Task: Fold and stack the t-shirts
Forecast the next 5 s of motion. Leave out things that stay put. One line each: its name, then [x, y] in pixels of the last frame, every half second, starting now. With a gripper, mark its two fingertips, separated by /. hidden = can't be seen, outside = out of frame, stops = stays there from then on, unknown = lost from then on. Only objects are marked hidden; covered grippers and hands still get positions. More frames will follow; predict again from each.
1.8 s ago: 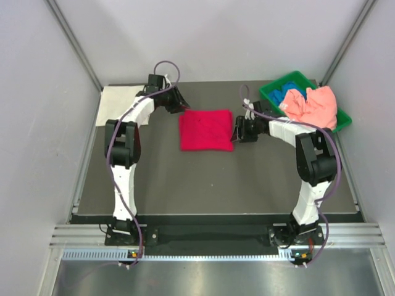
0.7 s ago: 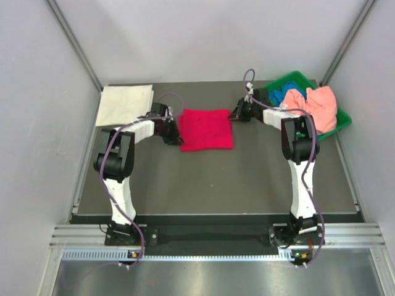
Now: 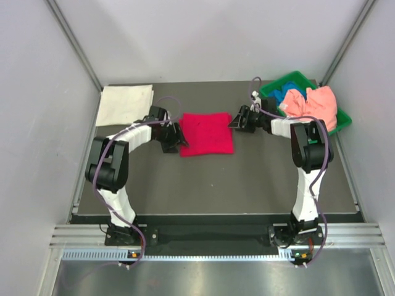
folded red t-shirt: [207, 134] [207, 134] [207, 134] [206, 134] [203, 135] [202, 136] [202, 136] [188, 126] [166, 116] [148, 109] [142, 106]
robot's left gripper: [178, 151]/[189, 146] [179, 136]/[189, 132] [184, 132]/[187, 131] [186, 130]/[186, 130] [180, 133]/[180, 133] [171, 134]/[179, 129] [176, 130]/[180, 128] [170, 111]/[170, 111] [149, 98]/[149, 98] [132, 87]/[132, 87] [124, 81]/[124, 81]
robot's right gripper: [229, 126]/[235, 129] [229, 134]/[236, 136] [228, 136]/[236, 138] [228, 141]/[236, 143] [230, 141]/[238, 143] [231, 139]/[239, 141] [231, 140]/[239, 141] [232, 147]/[240, 149] stops

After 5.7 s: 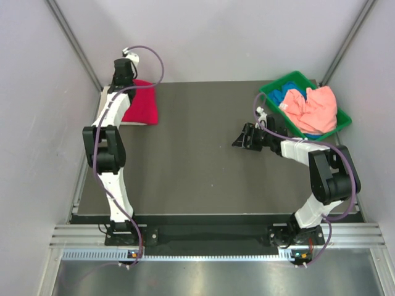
folded red t-shirt: [136, 103] [134, 102] [131, 104] [128, 103] stops
robot's left gripper: [116, 82]/[116, 82] [114, 80]/[114, 80] [112, 87]/[112, 87] [109, 87]/[109, 87] [102, 89]/[109, 90] [124, 95]/[129, 94] [143, 117]/[154, 117] [142, 116]/[151, 121] [141, 110]/[147, 114] [141, 111]/[149, 115] [141, 113]/[145, 116]

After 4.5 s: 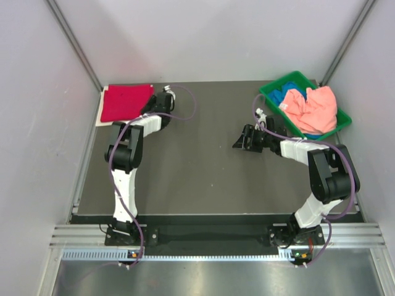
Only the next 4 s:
robot's left gripper: [141, 111]/[149, 116] [141, 113]/[145, 115] [137, 108]/[141, 110] [147, 116]/[152, 118] [147, 105]/[149, 105] [144, 118]/[144, 118] [161, 116]/[163, 116] [162, 128]/[180, 132] [156, 140]/[175, 145]
robot's right gripper: [233, 147]/[242, 148] [233, 147]/[242, 148] [233, 147]/[241, 149] [233, 147]/[241, 149] [234, 147]/[243, 149] [235, 146]/[244, 148] [238, 141]/[253, 143] [259, 135]/[278, 137] [267, 138]/[287, 141]

